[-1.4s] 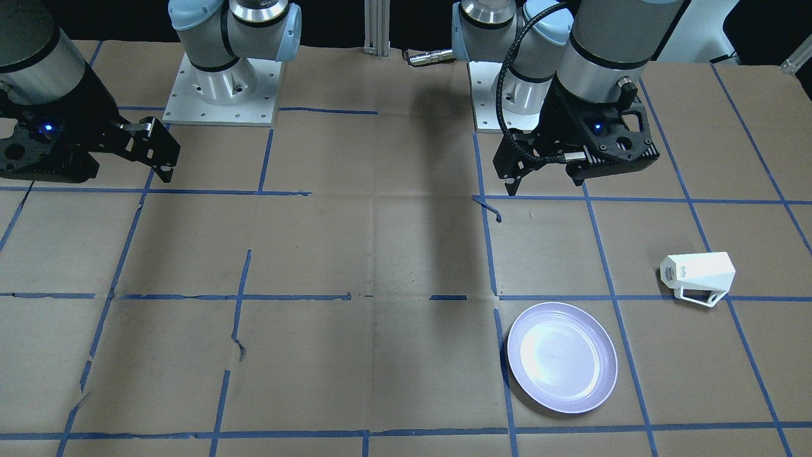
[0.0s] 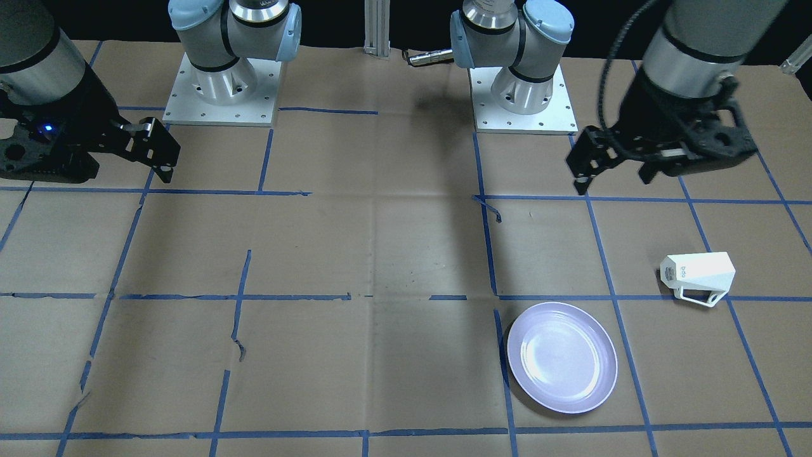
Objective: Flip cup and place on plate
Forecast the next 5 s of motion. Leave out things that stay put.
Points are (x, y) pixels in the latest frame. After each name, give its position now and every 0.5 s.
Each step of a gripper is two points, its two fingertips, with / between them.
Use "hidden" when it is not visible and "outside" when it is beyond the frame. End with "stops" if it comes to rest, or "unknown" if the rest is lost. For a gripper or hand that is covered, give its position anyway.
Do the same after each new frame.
white angular cup with handle: (698, 274) (698, 274) (698, 274) (698, 274) (698, 274) (698, 274) (698, 274) (698, 274) (700, 272) (723, 252) (755, 225)
robot's left gripper: (639, 181)/(580, 191) (796, 191)/(739, 195) outside outside (798, 250)/(791, 236) (743, 260)/(751, 241) (717, 263)/(728, 242) (714, 274)/(727, 254) (711, 270)/(718, 261) (733, 251)/(734, 250) (778, 215)/(779, 214)

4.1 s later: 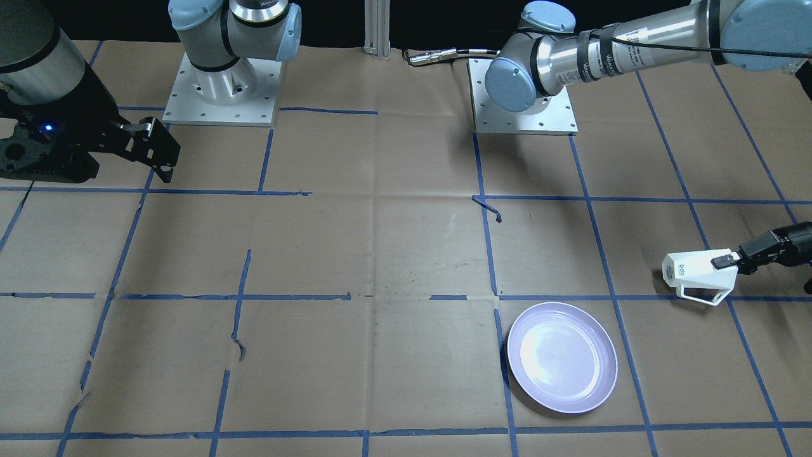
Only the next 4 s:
white angular cup with handle: (700, 272) (732, 245) (764, 218) (747, 239) (691, 273) (631, 309) (579, 341) (573, 344) (570, 345)
robot's left gripper: (712, 267)/(716, 262) (748, 241)/(749, 239) (784, 210)/(785, 209) (760, 236)/(759, 235) (659, 271)/(656, 271) (602, 297)/(599, 298) (563, 339)/(561, 340) (565, 350)/(553, 353) (605, 321)/(554, 331)

